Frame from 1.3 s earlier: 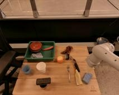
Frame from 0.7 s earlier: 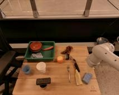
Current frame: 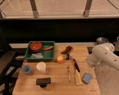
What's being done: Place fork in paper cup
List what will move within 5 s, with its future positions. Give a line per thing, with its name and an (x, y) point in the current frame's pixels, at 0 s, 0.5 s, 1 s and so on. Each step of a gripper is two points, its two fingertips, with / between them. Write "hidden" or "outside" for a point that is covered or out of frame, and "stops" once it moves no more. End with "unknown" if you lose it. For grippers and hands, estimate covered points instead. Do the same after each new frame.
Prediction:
metal fork: (69, 74) (69, 74) (69, 74) (69, 74) (69, 74) (69, 74) (69, 74) (69, 74) (70, 74) (70, 74) (68, 67)
robot's right gripper: (87, 73)/(84, 62) (87, 73)/(84, 62) (87, 73)/(84, 62) (84, 72)/(79, 62) (77, 72)/(70, 64) (73, 76)/(65, 69) (73, 77)/(65, 71) (72, 77)/(66, 73) (69, 75)/(69, 75) (69, 75)/(68, 74) (68, 70)/(67, 70)

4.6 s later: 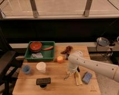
metal fork: (70, 74) (68, 65) (62, 57) (59, 56) (56, 56) (50, 56) (44, 60) (42, 63) stops
robot's right gripper: (69, 75)/(68, 74) (68, 68)/(67, 67) (61, 59)/(61, 58) (59, 58)/(59, 57) (58, 57)/(57, 57) (51, 57)/(50, 56) (44, 60)/(43, 59) (42, 65)/(41, 64) (42, 67)/(39, 66) (45, 69)/(35, 65) (46, 68)/(35, 64)

